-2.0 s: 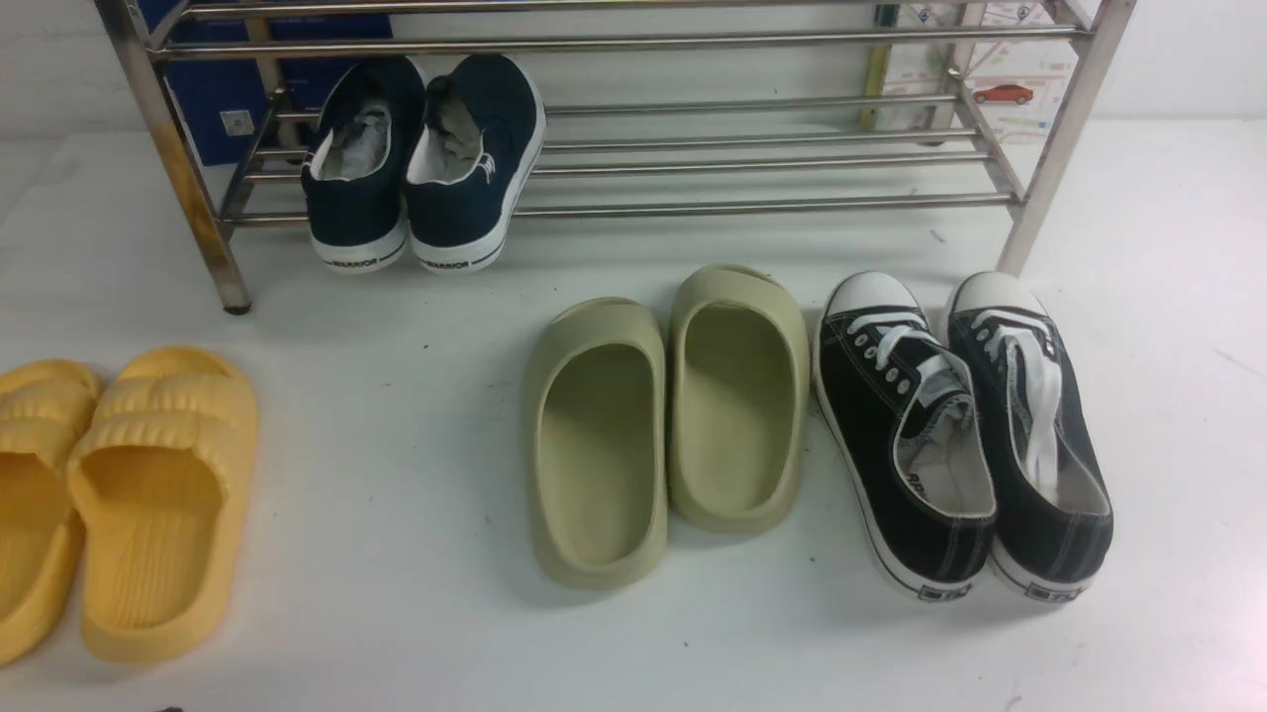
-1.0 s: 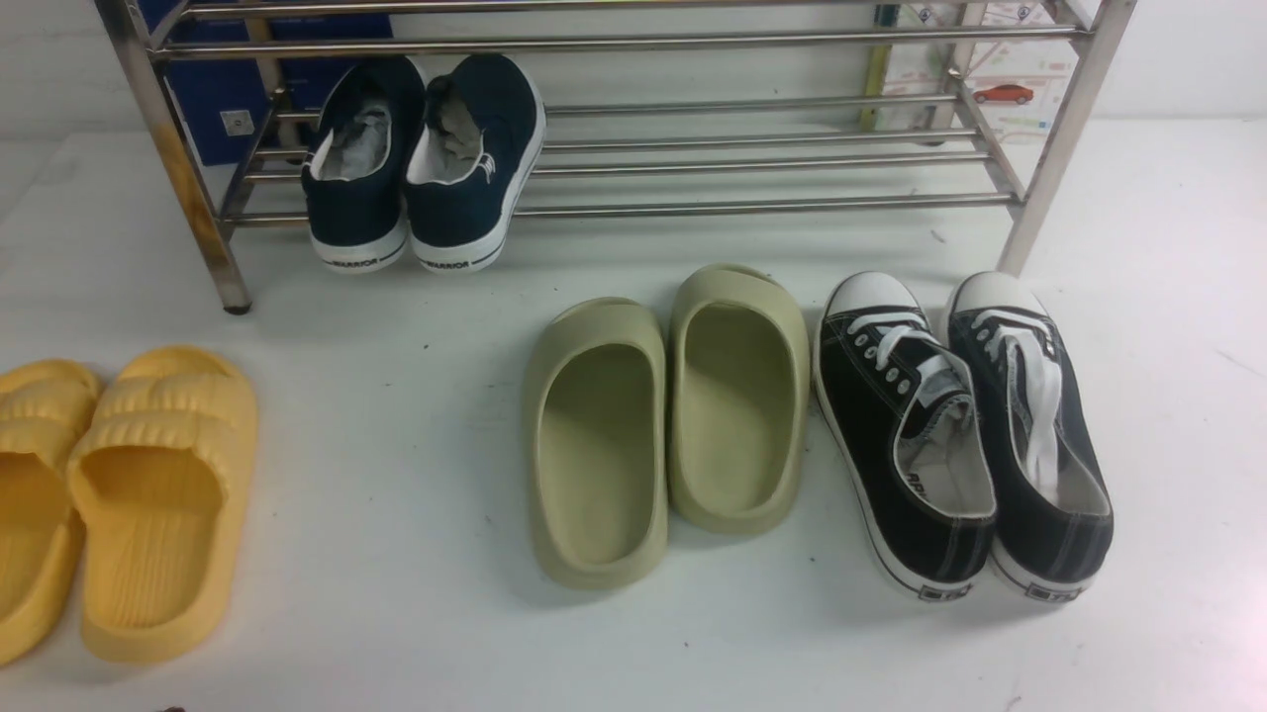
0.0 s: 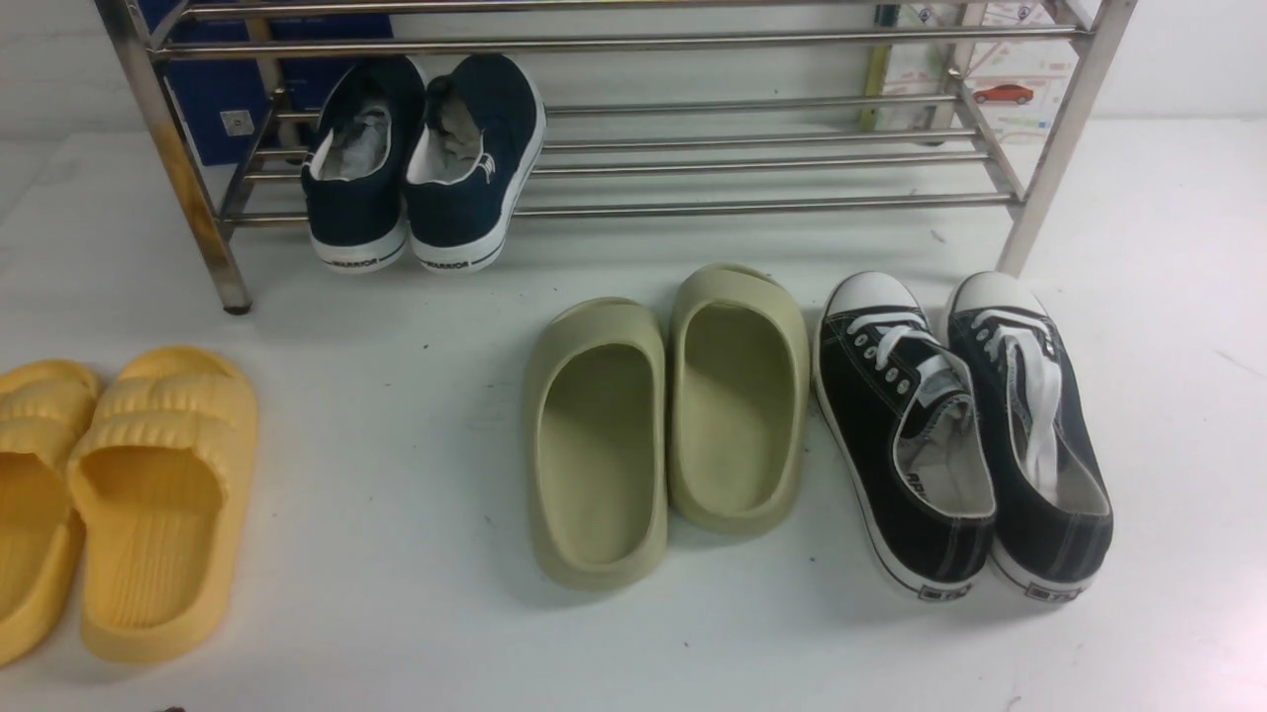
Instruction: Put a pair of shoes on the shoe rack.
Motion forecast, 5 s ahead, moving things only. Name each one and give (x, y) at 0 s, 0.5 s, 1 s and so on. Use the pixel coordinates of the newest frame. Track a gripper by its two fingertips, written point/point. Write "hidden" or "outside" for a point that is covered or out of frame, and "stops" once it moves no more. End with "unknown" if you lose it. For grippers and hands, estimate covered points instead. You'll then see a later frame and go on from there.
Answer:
black canvas sneaker: (905, 435) (905, 435) (906, 436) (904, 411) (878, 279) (845, 190) (809, 174) (794, 169) (790, 165) stops
robot's right gripper: outside outside (876, 486)/(931, 474) (888, 523)/(899, 520) (863, 353)/(866, 352) (799, 248)/(802, 247) (771, 227)/(774, 227) (753, 203)/(779, 198) (798, 201)/(838, 196) (810, 278)/(810, 278) (796, 250)/(796, 250)

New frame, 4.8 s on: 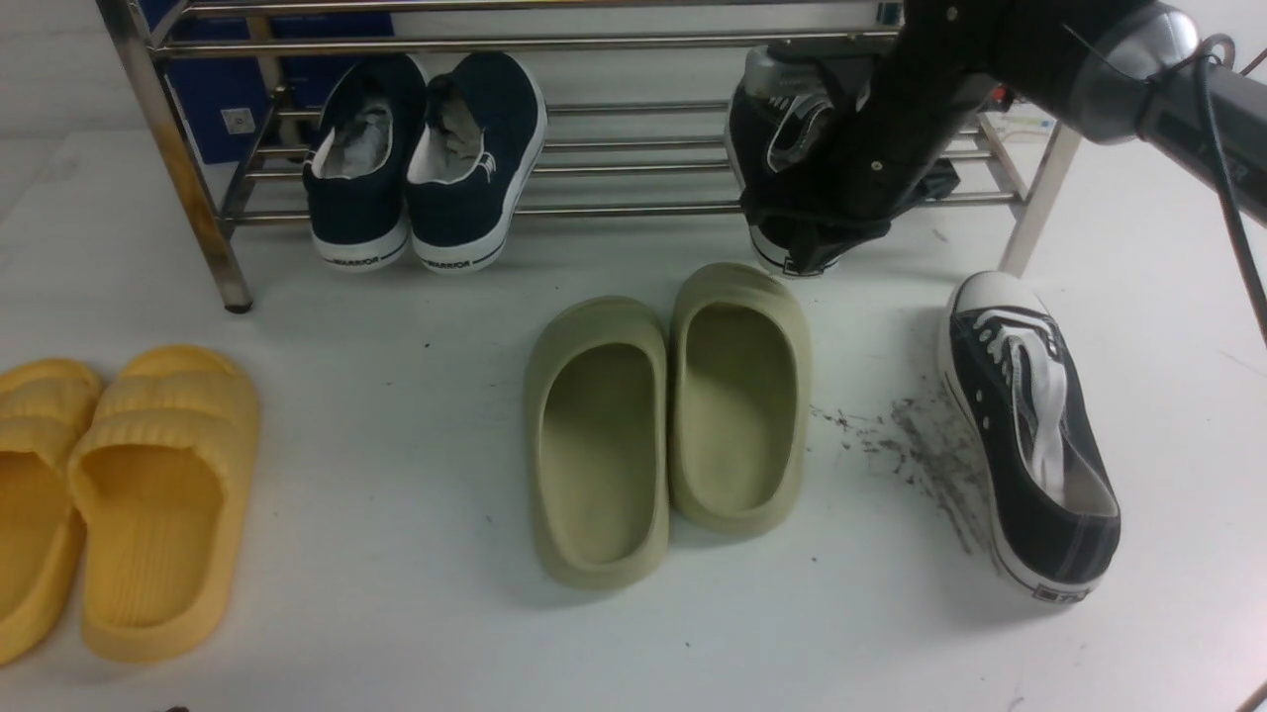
black canvas sneaker: (1029, 435) (1029, 435) (1029, 435) (1029, 435) (1029, 435) (1031, 437) (1010, 364) (984, 272) (962, 182) (909, 150) (903, 152)
robot's right gripper: (800, 258)/(800, 258) (800, 230)/(801, 230) (789, 233)/(793, 233) (856, 201)/(911, 198) (997, 465)/(1058, 460) (1010, 523)/(1027, 519) (1028, 430)/(1032, 428) (989, 329)/(993, 328) (943, 247)/(946, 245) (886, 213)/(889, 211) (876, 204)/(881, 201)

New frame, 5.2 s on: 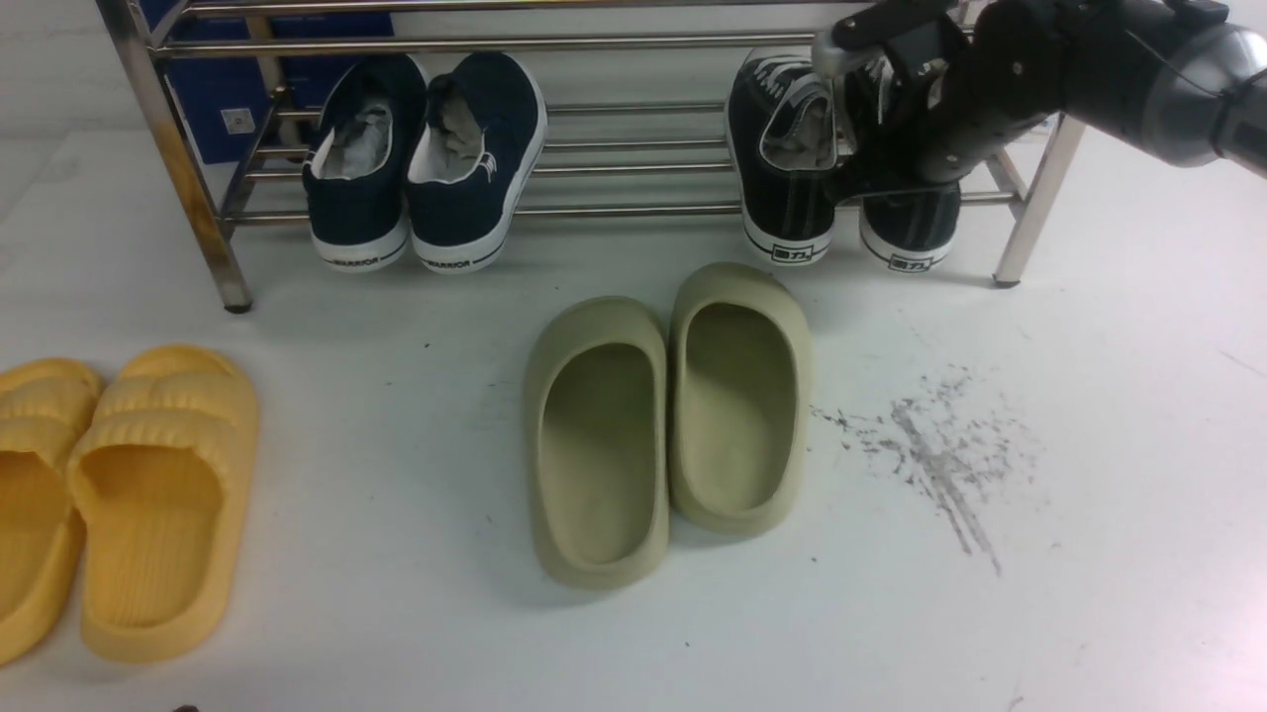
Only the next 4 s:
robot's right gripper: (867, 190)/(888, 180) (943, 185)/(985, 172) (1067, 237)/(1067, 237) (1242, 596)/(1242, 596) (1265, 600)/outside outside outside stops

